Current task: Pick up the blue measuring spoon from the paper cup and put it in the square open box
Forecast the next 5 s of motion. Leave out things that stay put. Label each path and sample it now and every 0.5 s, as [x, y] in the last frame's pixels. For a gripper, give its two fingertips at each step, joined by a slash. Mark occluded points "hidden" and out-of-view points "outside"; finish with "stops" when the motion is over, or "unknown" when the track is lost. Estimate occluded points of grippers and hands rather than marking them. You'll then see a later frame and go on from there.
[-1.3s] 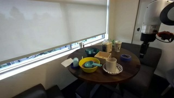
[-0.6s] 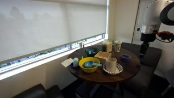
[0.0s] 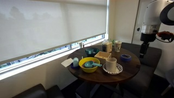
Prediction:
gripper: [144, 54]/[141, 58] [144, 54]/[141, 58] [144, 54]/[141, 58] [144, 54]/[141, 58] [144, 54]/[141, 58] [139, 50]/[136, 53] [131, 36]/[126, 37] [131, 36]/[127, 38] [130, 36]/[126, 37] [125, 36]/[121, 38] [119, 38]/[115, 40]

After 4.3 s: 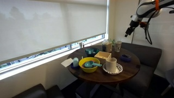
blue measuring spoon: [116, 45] [116, 45] [116, 45] [116, 45] [116, 45] [116, 45] [116, 45] [116, 45] [116, 45] [116, 44] [113, 42]
gripper: [129, 35]/[126, 37] [120, 38]/[117, 40] [118, 38]/[115, 39] [118, 38]/[116, 39] [118, 38]/[116, 40] [116, 39]/[115, 40] [115, 41]/[115, 42] [114, 40]/[114, 42] [114, 40]/[114, 42] [114, 40]/[114, 41] [113, 34]/[113, 35]

